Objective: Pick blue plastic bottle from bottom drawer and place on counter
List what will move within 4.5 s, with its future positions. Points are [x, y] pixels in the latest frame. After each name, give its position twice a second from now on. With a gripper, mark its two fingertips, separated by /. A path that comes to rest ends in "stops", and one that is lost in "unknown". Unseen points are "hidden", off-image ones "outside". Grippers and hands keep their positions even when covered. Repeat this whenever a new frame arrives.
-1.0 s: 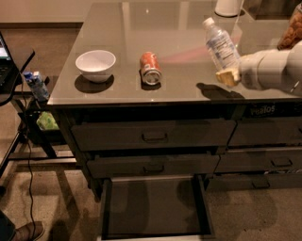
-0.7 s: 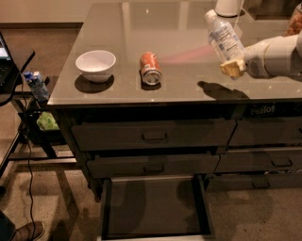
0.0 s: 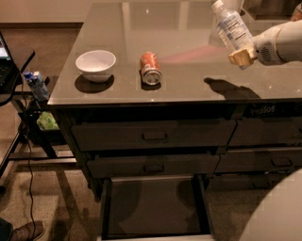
clear plastic water bottle: [235, 35] [232, 40] [222, 53] [218, 64] [215, 62] [208, 58] [202, 57] [196, 61] [193, 62] [193, 62]
robot gripper: [230, 59]/[235, 51] [228, 63]/[232, 54] [221, 74]/[224, 65] [218, 83]/[222, 73] [215, 80]/[219, 70] [210, 77]/[213, 67] [204, 75]/[208, 65] [198, 76]/[202, 67] [196, 78]/[200, 68] [196, 78]/[200, 68]

